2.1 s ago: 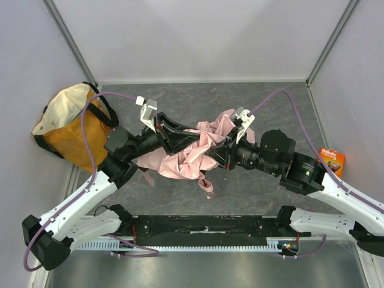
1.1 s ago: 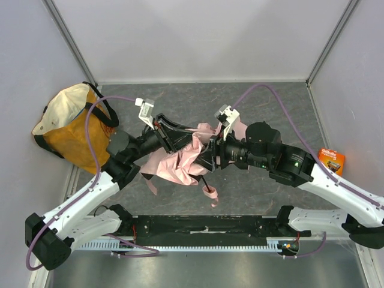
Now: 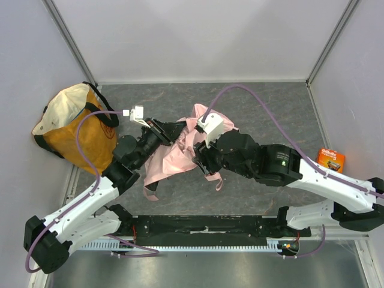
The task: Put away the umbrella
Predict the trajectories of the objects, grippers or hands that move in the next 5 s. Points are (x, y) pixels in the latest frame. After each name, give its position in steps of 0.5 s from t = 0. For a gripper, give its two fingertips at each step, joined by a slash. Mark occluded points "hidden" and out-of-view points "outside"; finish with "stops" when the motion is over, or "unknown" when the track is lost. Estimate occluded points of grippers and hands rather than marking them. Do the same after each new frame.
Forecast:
robot's left gripper: (183, 121)/(186, 121) (184, 116)/(187, 116) (189, 117)/(190, 117) (189, 123)/(190, 124) (191, 126)/(192, 127) (193, 126)/(194, 127) (197, 129)/(198, 130) stops
robot's right gripper: (194, 157)/(203, 149) (179, 163)/(179, 163) (167, 174)/(173, 166) (204, 145)/(216, 135) (200, 150)/(212, 139) (191, 159)/(205, 143) (183, 163)/(196, 147) (178, 161)/(193, 145) (182, 159)/(199, 143) (181, 157)/(191, 147) (183, 153)/(187, 150)

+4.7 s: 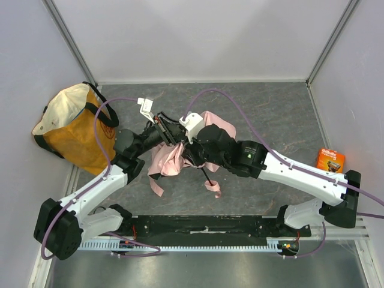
pink folding umbrella: (193, 148) (196, 150) (221, 145) (266, 84) (242, 102) (217, 132) (213, 139) (210, 144) (209, 147) stops
robot's left gripper: (197, 126)/(198, 128) (197, 127)/(198, 131) (159, 115)/(165, 118) (156, 141)/(164, 141) (153, 153)/(161, 154) (150, 158)/(158, 159) (149, 161)/(157, 161) (146, 170)/(154, 167) (171, 187)/(177, 178) (176, 179)/(181, 170) (175, 174)/(179, 163)
robot's right gripper: (184, 152)/(186, 150) (188, 155)/(191, 152) (215, 146)/(219, 144) (252, 89)/(256, 87) (227, 112)/(228, 109) (209, 149)/(210, 146) (207, 162)/(208, 158) (202, 166)/(203, 162) stops

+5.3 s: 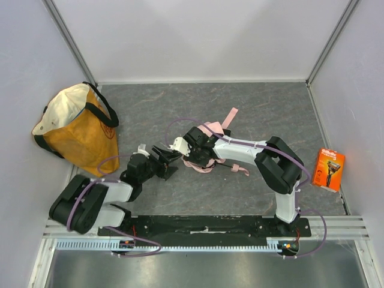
pink folding umbrella: (209, 148) (209, 148) (210, 148) (212, 149) (212, 150) (213, 152) (218, 152) (220, 152) (224, 147) (225, 141) (225, 144)
robot's left gripper: (178, 166)/(181, 154) (186, 163)/(189, 152) (190, 159)/(193, 152) (192, 157)/(192, 156) (191, 159)/(191, 159) (184, 157)/(188, 154) (196, 170)/(203, 170) (201, 159)/(201, 159) (182, 161)/(187, 162) (195, 163)/(202, 165) (199, 165)/(199, 165)
robot's right gripper: (200, 165)/(201, 161) (200, 165)/(201, 161) (202, 166)/(204, 162) (203, 165)/(205, 161) (203, 165)/(203, 164) (203, 166)/(204, 164) (208, 161)/(210, 159) (209, 158)/(211, 156) (216, 152)/(218, 149) (214, 147)/(217, 145) (215, 145)/(217, 143)

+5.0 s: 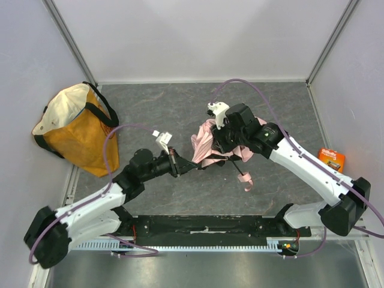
pink folding umbrella: (225, 144) (227, 140) (227, 139) (225, 139) (224, 137) (224, 135) (224, 135) (223, 135) (222, 134) (222, 131) (221, 128)
robot's left gripper: (197, 164)/(197, 164) (181, 162)/(190, 165) (202, 136)/(213, 142) (189, 131)/(190, 131) (188, 154)/(194, 160) (195, 147)/(204, 155) (196, 145)/(204, 151) (192, 152)/(196, 155) (187, 146)/(187, 146) (169, 142)/(171, 142) (169, 129)/(187, 136)
robot's right gripper: (215, 145)/(217, 143) (220, 139)/(222, 137) (219, 140)/(221, 138) (217, 139)/(219, 137) (216, 137)/(219, 135) (215, 135)/(218, 134) (215, 135)/(218, 133) (214, 134)/(217, 133) (213, 134)/(216, 132) (212, 121)/(215, 120) (213, 126)/(216, 125)

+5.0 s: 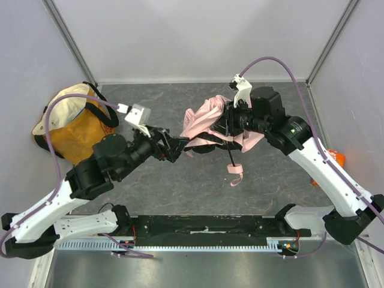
pink folding umbrella: (221, 127) (222, 125) (242, 101) (259, 77) (232, 106) (204, 135) (196, 144) (195, 145) (194, 146) stops
robot's left gripper: (171, 130)/(189, 137) (184, 149)/(184, 149) (169, 156)/(178, 159) (166, 164)/(177, 168) (160, 172)/(169, 173) (157, 177)/(167, 176) (161, 189)/(170, 183) (162, 174)/(166, 162) (170, 165)/(173, 155) (174, 164)/(178, 154) (175, 160)/(176, 155)
robot's right gripper: (213, 126)/(216, 125) (216, 127)/(219, 125) (238, 100)/(242, 99) (238, 91)/(239, 89) (210, 150)/(211, 147) (195, 165)/(195, 162) (189, 167)/(190, 164) (189, 167)/(189, 164) (188, 167)/(189, 164) (185, 168)/(186, 165) (184, 166)/(185, 163)

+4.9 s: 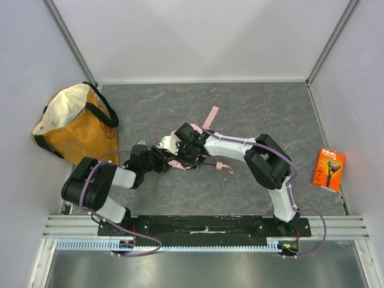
pink folding umbrella: (192, 147) (195, 147) (199, 146) (199, 146) (199, 146) (193, 147) (184, 150) (181, 151) (180, 152) (183, 153) (186, 153)
robot's left gripper: (175, 160)/(177, 155) (176, 156)/(177, 155) (177, 157)/(178, 156) (177, 158)/(178, 156) (176, 158)/(177, 156) (172, 159)/(174, 156) (160, 169)/(167, 156) (161, 168)/(166, 156) (160, 172)/(166, 160) (163, 168)/(168, 157) (166, 169)/(171, 156)
robot's right gripper: (185, 166)/(185, 163) (184, 165)/(186, 161) (185, 176)/(192, 162) (183, 170)/(190, 157) (182, 160)/(186, 155) (178, 163)/(180, 160) (171, 169)/(172, 166) stops

